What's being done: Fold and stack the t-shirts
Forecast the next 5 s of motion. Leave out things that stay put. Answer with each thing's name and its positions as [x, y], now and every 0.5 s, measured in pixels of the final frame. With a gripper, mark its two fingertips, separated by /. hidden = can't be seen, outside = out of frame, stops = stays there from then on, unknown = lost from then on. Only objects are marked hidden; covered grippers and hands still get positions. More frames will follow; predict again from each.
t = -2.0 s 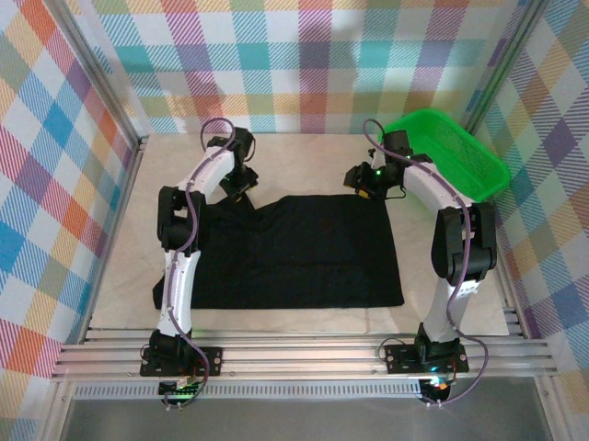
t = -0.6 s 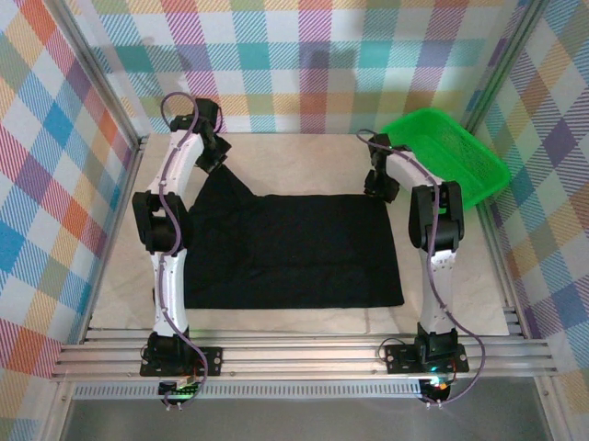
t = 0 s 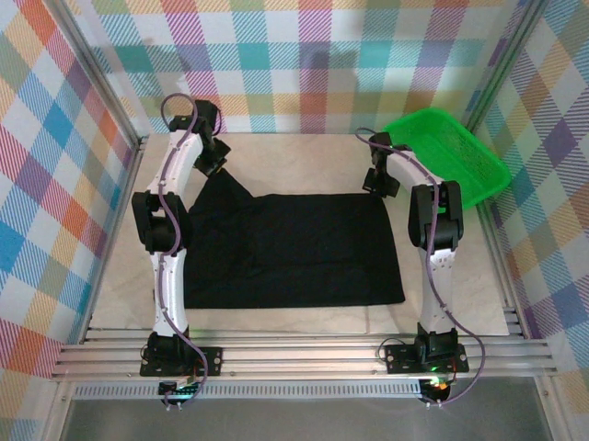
black t-shirt: [283, 250] [283, 250] [282, 263] [282, 270] [282, 271] [282, 271] [282, 271] [282, 271] [282, 271] [282, 271] [281, 262]
robot's left gripper: [217, 168]/[218, 167] [205, 188]/[205, 188] [187, 241]/[188, 240] [185, 268]/[185, 268] [185, 281]/[186, 281] [187, 292]/[187, 292] [186, 290]/[186, 290] [181, 296]/[190, 283] [178, 237]/[188, 223] [169, 240]/[179, 230] [174, 244]/[174, 244]
robot's right gripper: [380, 194]/[380, 194] [381, 190]/[382, 190] [392, 217]/[392, 217] [394, 243]/[395, 243] [393, 251]/[398, 253] [392, 246]/[402, 251] [390, 263]/[391, 263] [391, 260]/[395, 263] [374, 239]/[382, 242] stops

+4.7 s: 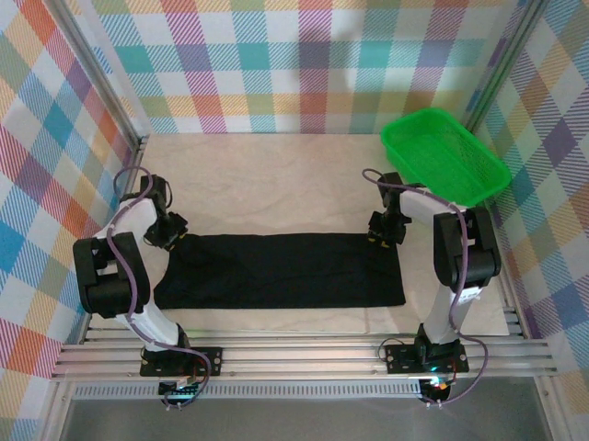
black t-shirt: [282, 271] [280, 256] [278, 240] stops
robot's left gripper: [172, 245]/[179, 237] [171, 234]/[171, 234] [159, 205]/[167, 196] [226, 247]/[233, 245] [224, 259]/[234, 259] [229, 258]/[231, 258] [235, 250]/[235, 250] [250, 255]/[250, 255] [238, 259]/[251, 254] [183, 254]/[192, 247] [193, 255]/[199, 250]
robot's right gripper: [374, 240]/[382, 243] [376, 233]/[383, 236] [370, 206]/[379, 210] [337, 202]/[348, 205] [331, 206]/[341, 211] [331, 205]/[341, 210] [331, 208]/[341, 213] [331, 209]/[341, 214] [331, 210]/[341, 215] [330, 214]/[340, 220] [330, 215]/[340, 221]

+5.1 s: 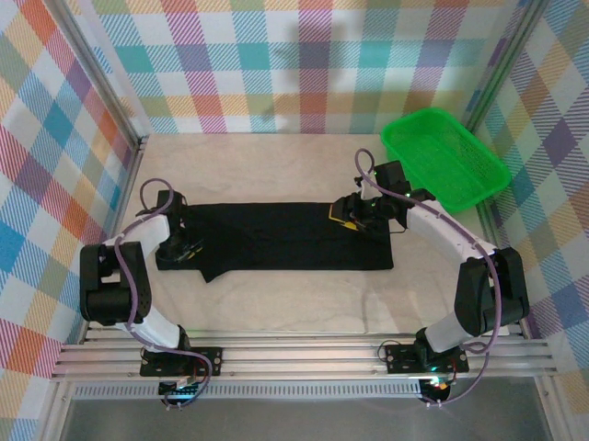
black t-shirt: [278, 237] [278, 237] [278, 237] [278, 237] [290, 228] [310, 223] [315, 227] stops
robot's left gripper: [194, 252]/[197, 250] [187, 234]/[187, 233] [174, 231]/[182, 227] [194, 236]/[196, 234] [215, 215]/[218, 212] [292, 160]/[295, 156] [285, 155]/[302, 138] [272, 247]/[280, 241] [279, 309]/[290, 302] [286, 308]/[286, 308] [286, 317]/[286, 316]
robot's right gripper: [330, 215]/[340, 221] [330, 216]/[340, 221] [333, 218]/[342, 223] [361, 217]/[371, 219] [367, 230]/[377, 231] [334, 287]/[346, 290] [322, 270]/[336, 275] [354, 290]/[368, 297] [348, 299]/[360, 305] [353, 302]/[353, 302] [356, 306]/[356, 306]

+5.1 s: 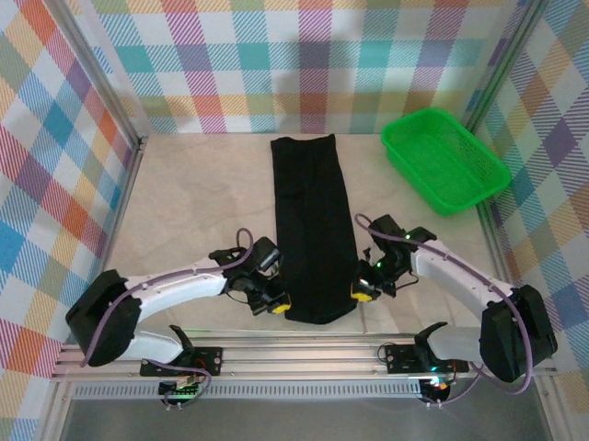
black t-shirt: [314, 232] [312, 202] [311, 198] [311, 196] [311, 195] [310, 195] [310, 200] [309, 233] [309, 226] [308, 219] [307, 213]
robot's left gripper: [286, 307]/[286, 306] [278, 224]/[279, 224] [277, 197]/[277, 197] [263, 214]/[276, 201] [281, 255]/[290, 243] [287, 244]/[287, 244] [279, 254]/[279, 254] [277, 270]/[278, 270] [268, 237]/[268, 237] [269, 189]/[271, 187] [301, 223]/[313, 206]
robot's right gripper: [355, 296]/[355, 296] [345, 218]/[345, 218] [343, 192]/[344, 192] [341, 184]/[353, 193] [350, 238]/[362, 248] [350, 238]/[350, 239] [347, 245]/[347, 245] [354, 268]/[354, 268] [350, 228]/[351, 228] [340, 173]/[346, 178] [349, 191]/[360, 201]

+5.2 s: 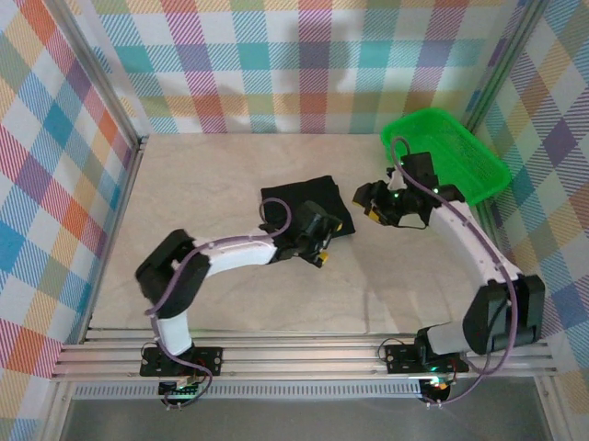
black t-shirt: [307, 213] [304, 212] [245, 190] [225, 180] [205, 169] [189, 161] stops
robot's left gripper: [325, 252]/[337, 227] [339, 234]/[340, 221] [274, 205]/[274, 204] [210, 180]/[210, 179] [204, 184]/[211, 176] [184, 187]/[204, 162] [155, 236]/[186, 215] [170, 244]/[201, 234] [176, 229]/[206, 221] [180, 219]/[210, 213] [181, 220]/[212, 215]
robot's right gripper: [354, 201]/[365, 211] [370, 205]/[380, 216] [363, 204]/[370, 213] [358, 195]/[365, 204] [354, 182]/[360, 190] [358, 173]/[372, 189] [380, 192]/[406, 204] [401, 231]/[433, 236] [402, 210]/[432, 215] [390, 213]/[419, 214] [388, 212]/[418, 213]

